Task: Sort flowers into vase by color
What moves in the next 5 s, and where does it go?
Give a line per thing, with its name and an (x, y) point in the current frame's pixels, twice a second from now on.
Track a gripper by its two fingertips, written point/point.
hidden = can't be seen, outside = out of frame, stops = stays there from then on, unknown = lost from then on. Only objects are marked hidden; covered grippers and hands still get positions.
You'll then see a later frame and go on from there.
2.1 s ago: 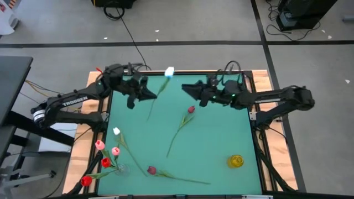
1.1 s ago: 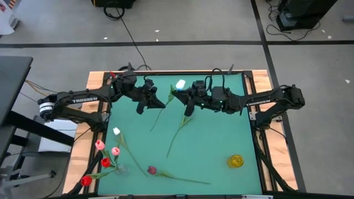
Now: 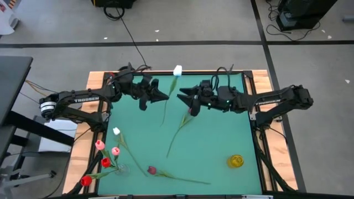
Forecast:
white tulip: (170, 93) (174, 97) (178, 99) (189, 106) (223, 124) (238, 139) (240, 146) (239, 150) (242, 157) (248, 167) (249, 170)
robot's left gripper: (169, 98)/(169, 98) (174, 102)/(174, 102) (175, 103)/(175, 103) (171, 97)/(171, 101) (171, 94)/(171, 97) (171, 93)/(172, 96) (172, 95)/(173, 98) (172, 95)/(173, 98) (172, 95)/(173, 98) (168, 91)/(170, 95) (153, 99)/(157, 101)
robot's right gripper: (178, 95)/(180, 90) (174, 97)/(176, 92) (175, 98)/(175, 97) (186, 110)/(187, 110) (223, 127)/(223, 127) (240, 144)/(240, 143) (239, 151)/(239, 151) (238, 156)/(237, 154) (244, 164)/(240, 158) (251, 163)/(246, 157) (254, 141)/(247, 137)

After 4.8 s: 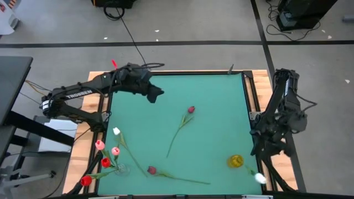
white tulip: (128, 150) (128, 150) (128, 150) (128, 150) (128, 151) (135, 144) (158, 118) (178, 102) (191, 108) (190, 104) (190, 103)
robot's left gripper: (161, 90)/(164, 92) (144, 118)/(149, 119) (125, 137)/(131, 137) (120, 144)/(125, 143) (121, 145)/(126, 145) (129, 142)/(130, 142) (162, 111)/(162, 111) (181, 99)/(181, 99) (193, 105)/(193, 106) (192, 103)/(192, 104) (192, 102)/(192, 102)
robot's right gripper: (259, 160)/(252, 155) (246, 119)/(241, 115) (241, 112)/(239, 108) (240, 113)/(238, 109) (240, 113)/(238, 109) (239, 111)/(238, 107) (235, 105)/(235, 101) (211, 106)/(212, 101) (191, 110)/(192, 104) (197, 110)/(197, 106) (191, 109)/(191, 104)

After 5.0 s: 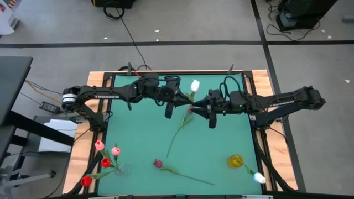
white tulip: (190, 103) (191, 102) (193, 99) (202, 95) (215, 94) (231, 100) (259, 120) (259, 132) (256, 138) (248, 144) (247, 148)
robot's left gripper: (192, 102)/(192, 102) (193, 102)/(193, 103) (188, 91)/(188, 97) (160, 80)/(159, 90) stops
robot's right gripper: (191, 109)/(191, 104) (191, 106)/(191, 104) (193, 100)/(193, 99) (201, 96)/(201, 96) (213, 95)/(213, 94) (227, 102)/(227, 102) (261, 125)/(261, 125) (262, 133)/(262, 133) (255, 139)/(255, 139) (248, 144)/(246, 143) (251, 147)/(244, 144)

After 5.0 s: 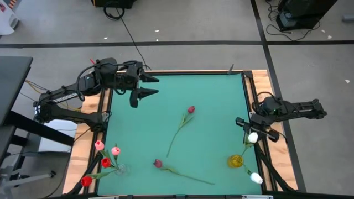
purple tulip: (180, 129) (180, 129) (180, 129) (180, 129) (180, 129) (180, 129) (180, 121) (184, 105) (176, 90) (181, 76) (181, 78)
robot's left gripper: (159, 81)/(158, 91) (159, 81)/(158, 91) (159, 81)/(158, 91) (159, 81)/(158, 91) (159, 81)/(158, 91) (159, 81)/(158, 91) (159, 81)/(158, 91) (159, 81)/(158, 91) (159, 81)/(158, 91) (162, 79)/(164, 87) (173, 82)/(176, 89)
robot's right gripper: (251, 147)/(244, 144) (259, 141)/(252, 137) (239, 119)/(235, 114) (199, 110)/(200, 107) (182, 117)/(187, 117) (181, 123)/(185, 125) (183, 119)/(183, 119) (184, 100)/(184, 100) (174, 91)/(174, 91) (180, 77)/(180, 77) (181, 78)/(181, 78)

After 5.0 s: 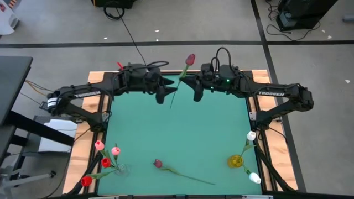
purple tulip: (181, 78) (181, 79) (182, 82) (181, 76) (183, 74) (190, 74) (201, 76) (216, 93) (243, 121) (252, 138) (251, 145)
robot's left gripper: (173, 82)/(176, 89) (177, 84)/(178, 88) (180, 91)/(180, 91) (181, 85)/(181, 85) (183, 85)/(183, 85) (171, 76)/(172, 82) (165, 71)/(165, 79) stops
robot's right gripper: (181, 78)/(181, 78) (180, 81)/(180, 81) (180, 86)/(180, 84) (182, 87)/(182, 76) (179, 82)/(179, 79) (186, 80)/(186, 80) (197, 79)/(197, 78) (209, 98)/(209, 98) (242, 130)/(241, 130) (252, 147)/(252, 146) (250, 152)/(249, 151)

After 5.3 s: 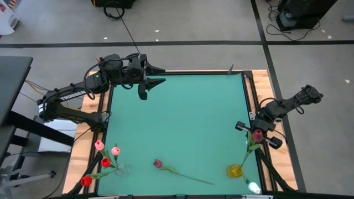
purple tulip: (249, 150) (251, 151) (249, 155) (249, 161) stops
robot's left gripper: (165, 71)/(165, 79) (165, 71)/(165, 79) (165, 71)/(165, 79) (165, 71)/(165, 79) (165, 71)/(165, 79) (165, 71)/(165, 79) (165, 70)/(165, 79) (165, 72)/(165, 80) (172, 89)/(174, 94) (173, 120)/(175, 125) (171, 129)/(173, 135)
robot's right gripper: (249, 153)/(248, 152) (254, 155)/(253, 155) (257, 157)/(248, 153) (269, 152)/(254, 146) (250, 130)/(240, 119) (213, 117)/(210, 106) (191, 98)/(194, 92) (189, 111)/(191, 107) (185, 126)/(187, 122) (184, 148)/(185, 142) (190, 165)/(190, 158)

